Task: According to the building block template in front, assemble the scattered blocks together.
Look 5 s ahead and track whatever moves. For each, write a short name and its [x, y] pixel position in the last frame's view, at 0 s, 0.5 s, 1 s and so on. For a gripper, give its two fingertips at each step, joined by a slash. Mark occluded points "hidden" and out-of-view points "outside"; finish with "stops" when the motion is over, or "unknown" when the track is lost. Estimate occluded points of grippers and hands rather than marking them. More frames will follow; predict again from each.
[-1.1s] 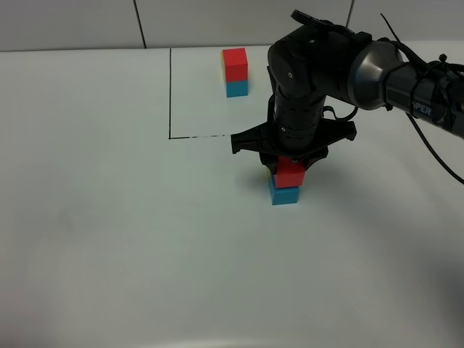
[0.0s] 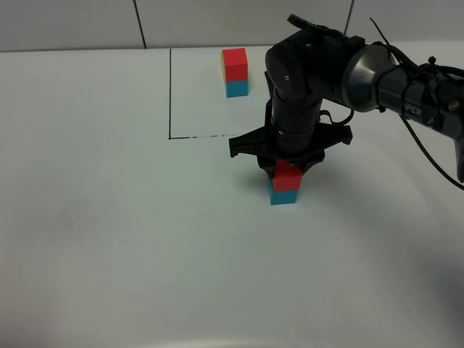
black robot gripper: [271, 178]/[302, 175] [268, 182]/[300, 178] [244, 178]/[305, 168] [293, 155]/[358, 145] [353, 140]/[413, 130] [434, 147]/[463, 139] [452, 150]/[463, 142] outside outside outside outside

